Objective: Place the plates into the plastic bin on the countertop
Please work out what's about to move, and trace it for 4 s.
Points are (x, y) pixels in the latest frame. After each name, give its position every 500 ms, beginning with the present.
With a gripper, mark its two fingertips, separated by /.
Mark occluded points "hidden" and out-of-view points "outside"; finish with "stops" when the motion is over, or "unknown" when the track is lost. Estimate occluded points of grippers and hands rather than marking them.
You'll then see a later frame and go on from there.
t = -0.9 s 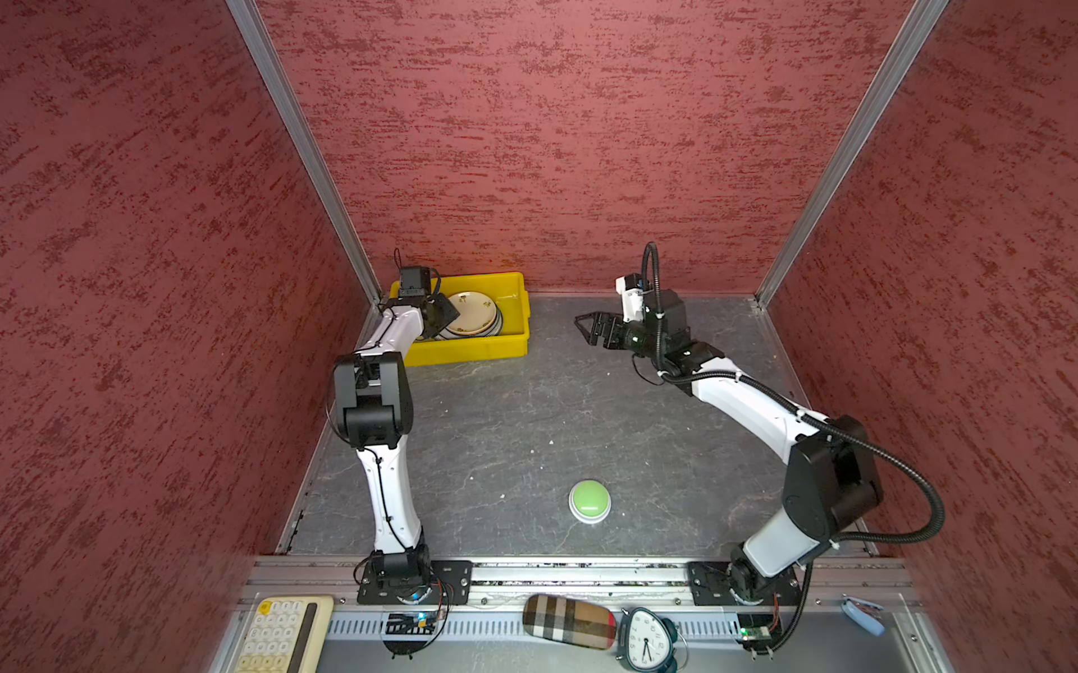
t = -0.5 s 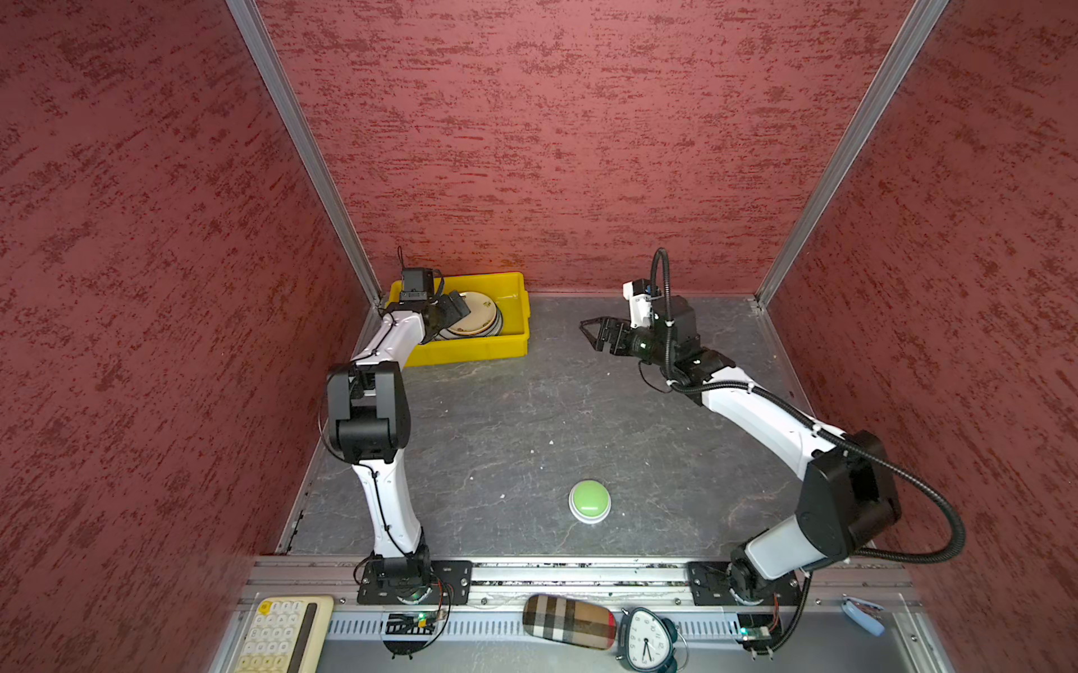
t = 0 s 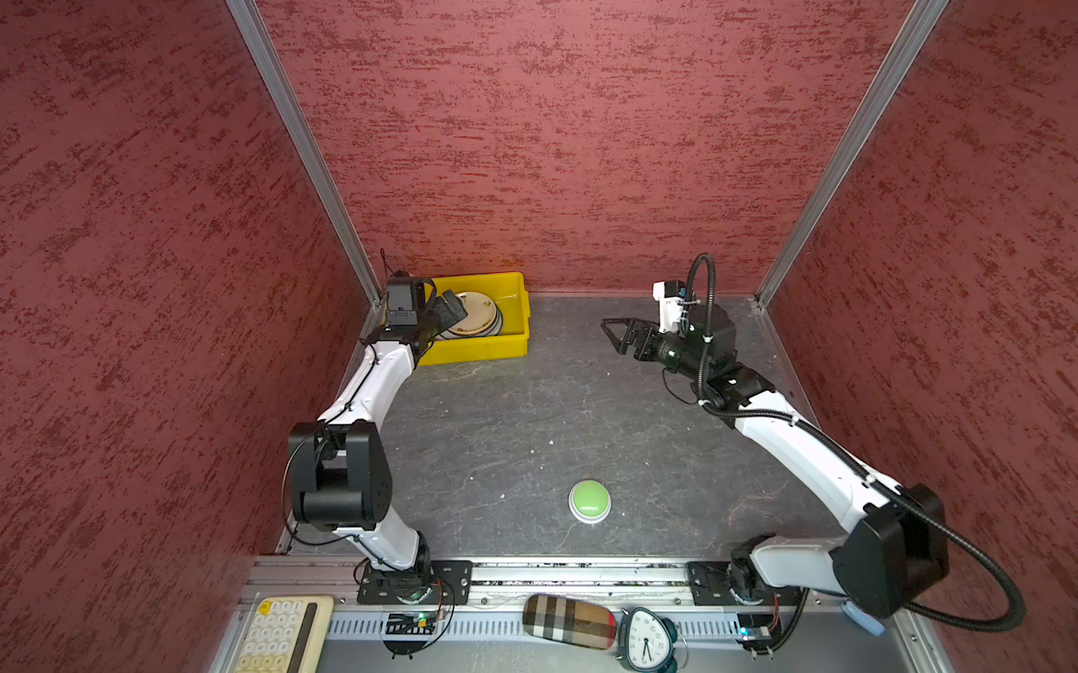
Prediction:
robot's left gripper: (427, 322)/(459, 302) (418, 365)/(454, 345) (402, 395)/(443, 383) (401, 393)/(440, 383) (409, 388)/(449, 381) (409, 376)/(448, 369) stops
robot's right gripper: (605, 321)/(632, 326) (636, 339)/(669, 342) (670, 360)/(712, 360) (680, 363)/(725, 366) (701, 370)/(746, 380) (721, 370)/(764, 386) (736, 382)/(777, 401) (724, 370)/(765, 385) (714, 372)/(755, 384)

